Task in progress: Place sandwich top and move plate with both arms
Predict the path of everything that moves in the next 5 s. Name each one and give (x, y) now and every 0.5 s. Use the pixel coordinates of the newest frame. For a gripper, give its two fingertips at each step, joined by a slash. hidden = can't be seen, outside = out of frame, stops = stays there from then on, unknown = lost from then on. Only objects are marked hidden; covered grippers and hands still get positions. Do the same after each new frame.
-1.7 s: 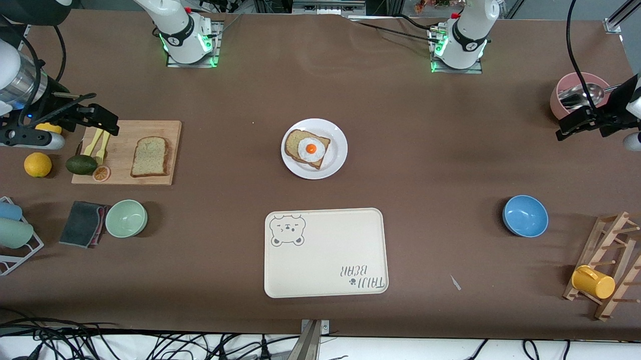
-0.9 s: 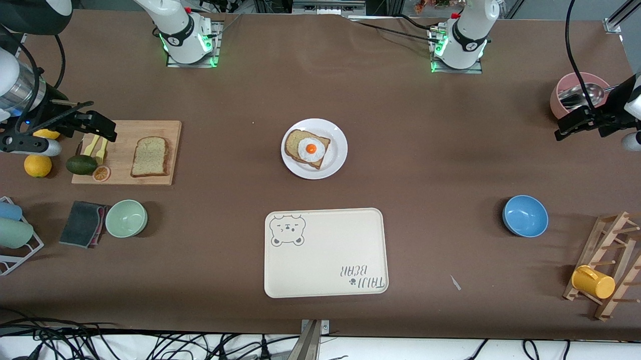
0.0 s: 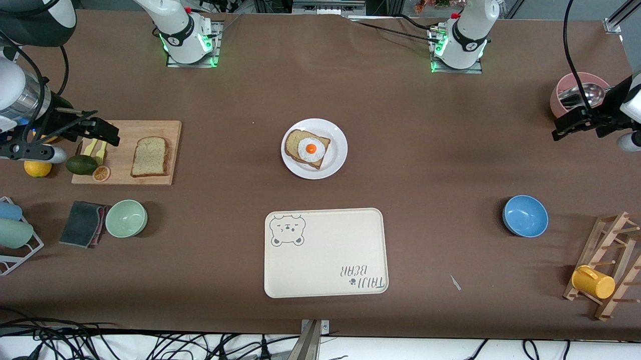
robot's right gripper: (78, 138)/(116, 142) (77, 138)/(116, 142) (77, 138)/(115, 142) (77, 138)/(115, 142) (79, 139)/(117, 143) (103, 153)/(137, 156) (127, 159)/(157, 161) (149, 155)/(175, 157) (147, 156)/(169, 159) (151, 158)/(171, 161) (152, 158)/(170, 161)

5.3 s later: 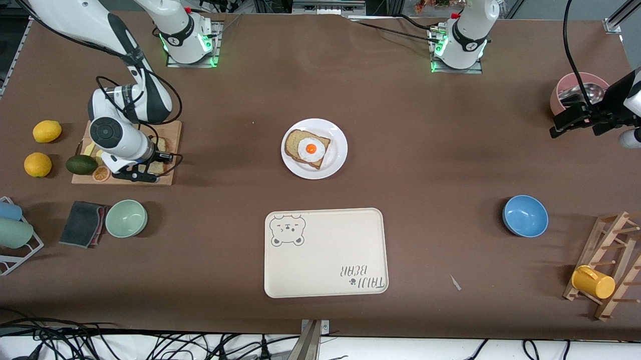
plain bread slice: (149, 157) (148, 157) (147, 158) (167, 158) (199, 158) (256, 141) (293, 141) (301, 152) (309, 150) stops
robot's right gripper: (153, 159)/(166, 161) (156, 160)/(161, 160) (154, 161)/(158, 161) (155, 163)/(158, 164) (201, 159)/(204, 159) (267, 131)/(270, 131) (299, 138)/(302, 138) (306, 148)/(309, 148) (317, 145)/(320, 146) (309, 145)/(328, 148) (266, 167)/(295, 174)

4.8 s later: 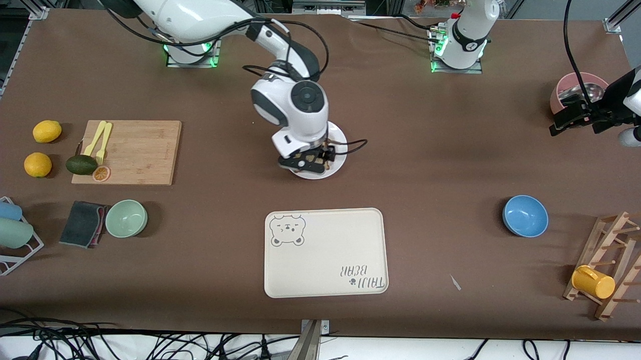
robot's left gripper: (553, 129)/(593, 127) (542, 125)/(582, 124) (543, 123)/(583, 121) (534, 128)/(572, 126) (509, 153)/(536, 150) (447, 168)/(465, 165) (410, 167)/(428, 165) (379, 170)/(397, 166) (350, 161)/(365, 161) (341, 151)/(354, 154) (336, 147)/(349, 150)
robot's right gripper: (295, 155)/(322, 161) (236, 175)/(267, 182) (181, 170)/(215, 180) (100, 157)/(138, 162) (62, 126)/(100, 128) (56, 122)/(94, 124) (56, 118)/(95, 121) stops

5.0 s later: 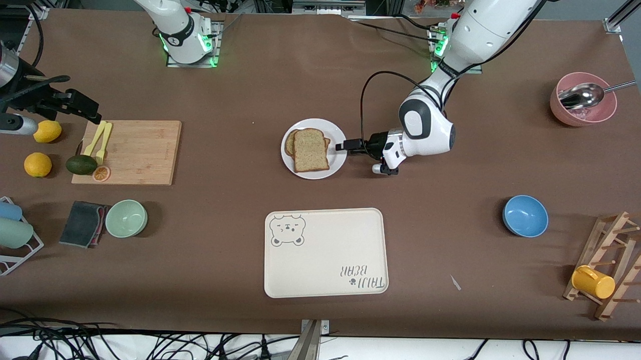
plain bread slice: (311, 150) (311, 150) (311, 150) (311, 155) (310, 168) (313, 187) (319, 217) (322, 244) (324, 258) stops
white round plate: (314, 148) (314, 148) (314, 148) (314, 152) (311, 163) (313, 182) (319, 210) (322, 237) (324, 249) stops
toast slice with fried egg: (307, 149) (307, 149) (307, 149) (307, 153) (304, 164) (305, 183) (311, 211) (314, 238) (316, 250) stops
robot's left gripper: (336, 147)/(349, 150) (332, 144)/(342, 147) (333, 146)/(338, 148) (334, 149)/(335, 149) (331, 159)/(332, 159) (334, 172)/(335, 172) (342, 202)/(343, 202) (343, 228)/(343, 228) (343, 236)/(343, 236) (345, 242)/(353, 241) (353, 236)/(366, 235)

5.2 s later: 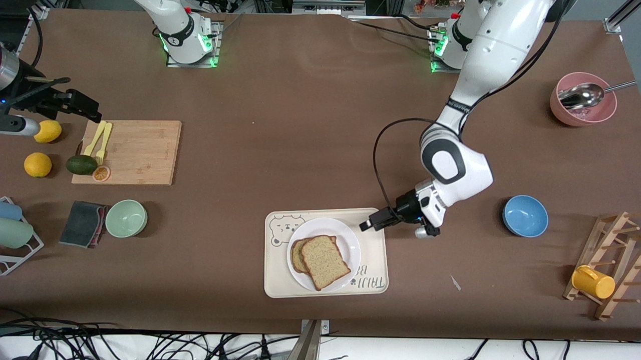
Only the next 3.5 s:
robot's left gripper: (361, 226)/(374, 227) (397, 201)/(414, 206) (451, 177)/(475, 182) (503, 154)/(535, 157) (537, 137)/(573, 135) (560, 123)/(600, 121) (551, 134)/(590, 131) (558, 133)/(597, 129)

